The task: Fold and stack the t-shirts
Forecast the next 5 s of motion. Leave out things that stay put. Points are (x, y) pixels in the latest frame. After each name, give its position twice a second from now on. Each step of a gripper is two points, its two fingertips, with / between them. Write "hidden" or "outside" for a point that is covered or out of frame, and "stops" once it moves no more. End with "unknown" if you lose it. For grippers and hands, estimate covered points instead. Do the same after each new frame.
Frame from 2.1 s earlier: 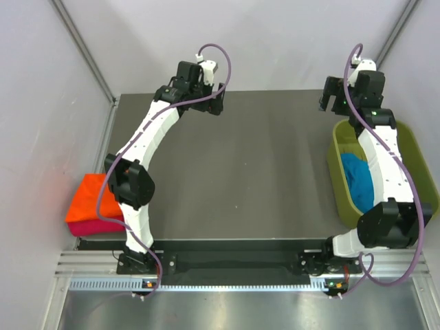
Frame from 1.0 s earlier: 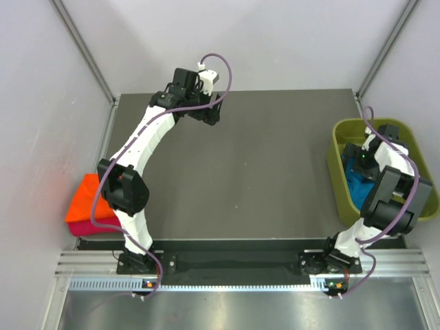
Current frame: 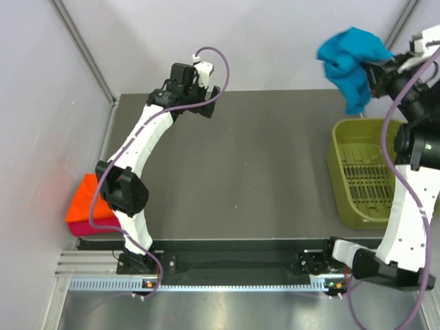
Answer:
blue t-shirt: (352, 65) (293, 108) (254, 163) (248, 171) (248, 171) (248, 170) (245, 166) (241, 156) (250, 149) stops
robot's left gripper: (191, 101)/(212, 109) (146, 95)/(171, 95) (176, 136)/(195, 135) (192, 152)/(207, 148) (188, 141)/(202, 136) (190, 135)/(203, 129) (188, 135)/(201, 129) (186, 130)/(200, 125) (187, 138)/(200, 132) (204, 161)/(213, 154) (216, 157)/(216, 157)
robot's right gripper: (364, 60)/(364, 60) (271, 116)/(282, 108) (273, 148)/(290, 134) (241, 177)/(246, 168) (237, 196)/(238, 192) (240, 192)/(240, 192) (237, 137)/(237, 137) (260, 120)/(260, 120) (254, 89)/(254, 89) (264, 95)/(264, 95) (274, 93)/(274, 93)

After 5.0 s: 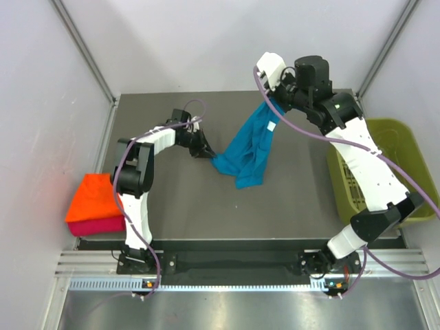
blue t-shirt: (250, 148) (260, 136) (265, 145) (263, 158) (261, 162) (261, 162) (261, 162) (261, 162) (256, 154) (252, 149) (255, 155)
robot's left gripper: (216, 156)/(216, 156) (177, 94)/(177, 94) (179, 108)/(179, 108) (173, 116)/(183, 114) (182, 154)/(190, 149) (183, 169)/(189, 163) (183, 168)/(190, 163) (186, 166)/(190, 163) (191, 165)/(191, 165) (163, 124)/(163, 124) (164, 129)/(164, 129)
robot's right gripper: (275, 93)/(275, 93) (317, 93)/(317, 93) (319, 111)/(319, 111) (306, 120)/(306, 120) (301, 120)/(301, 120) (302, 118)/(302, 118) (303, 118)/(303, 118) (303, 117)/(303, 117) (305, 118)/(305, 118) (313, 113)/(313, 113) (304, 119)/(304, 119)

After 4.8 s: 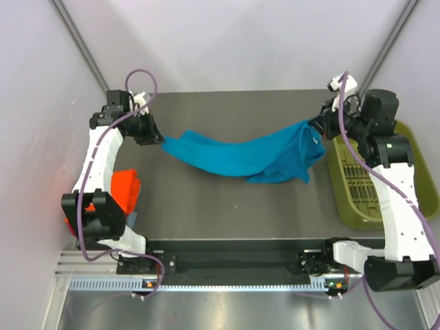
blue t-shirt: (256, 154) (253, 157) (253, 157) (253, 157) (253, 157) (253, 157) (252, 156) (246, 141) (253, 131) (261, 164) (245, 184)
robot's left gripper: (164, 141)/(164, 141) (174, 127)/(174, 127) (179, 124)/(179, 124) (184, 122)/(184, 122) (187, 123)/(187, 123) (187, 123)/(187, 123) (186, 123)/(186, 123) (168, 82)/(168, 82) (147, 92)/(147, 92) (126, 100)/(126, 100) (161, 123)/(161, 123)
robot's right gripper: (310, 121)/(310, 121) (290, 130)/(290, 130) (286, 135)/(295, 135) (284, 188)/(289, 190) (288, 185)/(294, 187) (290, 185)/(295, 186) (293, 170)/(293, 170) (309, 103)/(309, 103) (341, 88)/(341, 88) (384, 113)/(384, 113) (324, 93)/(324, 93)

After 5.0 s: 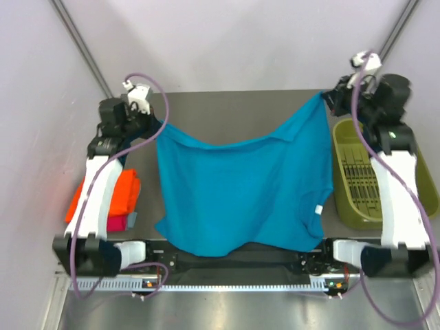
blue t-shirt: (245, 184) (242, 157) (241, 143) (248, 136) (262, 147) (253, 176) (233, 188) (236, 173) (235, 169) stops
robot's left gripper: (161, 123)/(161, 123) (173, 109)/(173, 109) (173, 89)/(173, 89) (150, 78)/(150, 78) (107, 80)/(107, 80) (122, 84)/(122, 84) (168, 126)/(168, 126) (174, 114)/(174, 114) (165, 114)/(173, 115) (164, 114)/(173, 114) (166, 119)/(173, 118)
robot's right gripper: (324, 93)/(324, 93) (300, 79)/(300, 79) (291, 65)/(291, 65) (343, 47)/(343, 47) (424, 91)/(424, 91) (381, 83)/(381, 83) (299, 104)/(299, 104) (286, 91)/(286, 91) (279, 89)/(279, 89) (279, 90)/(279, 90) (279, 93)/(279, 93)

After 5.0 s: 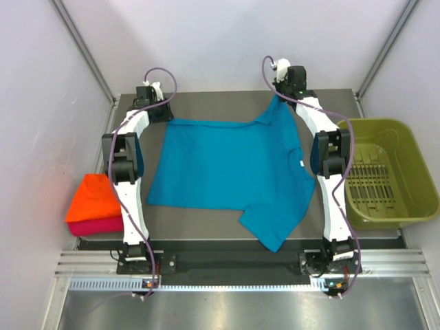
blue t-shirt: (235, 169) (235, 169) (235, 169) (230, 156) (229, 151) (229, 153) (229, 151) (227, 147) (226, 146) (226, 145) (225, 142)
robot's left gripper: (166, 119)/(173, 118) (168, 122)/(173, 121) (169, 119)/(169, 119) (165, 96)/(165, 96) (165, 102)/(165, 102) (154, 101)/(154, 101) (154, 100)/(154, 100) (152, 99)/(152, 99) (157, 98)/(157, 98) (161, 96)/(161, 96) (152, 89)/(152, 89)
robot's right gripper: (279, 93)/(279, 93) (279, 94)/(279, 94) (279, 93)/(279, 93) (286, 83)/(286, 83) (288, 78)/(288, 78) (267, 82)/(267, 82) (270, 81)/(270, 81) (280, 71)/(280, 71) (284, 72)/(284, 72) (281, 69)/(281, 69) (290, 73)/(290, 73)

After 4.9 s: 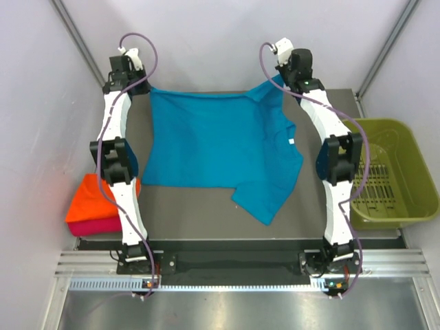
blue t-shirt: (225, 142) (228, 144) (229, 148) (230, 149) (228, 147) (226, 144) (226, 133) (226, 135) (227, 136) (230, 147) (231, 152)
robot's left gripper: (151, 88)/(151, 88) (158, 101)/(158, 101) (144, 108)/(144, 108) (146, 110)/(146, 110) (153, 105)/(153, 105) (157, 97)/(157, 97) (154, 86)/(154, 86) (154, 87)/(154, 87) (149, 86)/(149, 86) (154, 109)/(154, 109) (154, 115)/(154, 115)
robot's right gripper: (289, 72)/(289, 72) (293, 77)/(293, 77) (305, 78)/(305, 78) (302, 92)/(302, 92) (297, 82)/(297, 82) (288, 69)/(288, 69) (291, 55)/(291, 55) (288, 77)/(288, 77) (300, 80)/(300, 80) (296, 103)/(296, 103) (292, 122)/(292, 122)

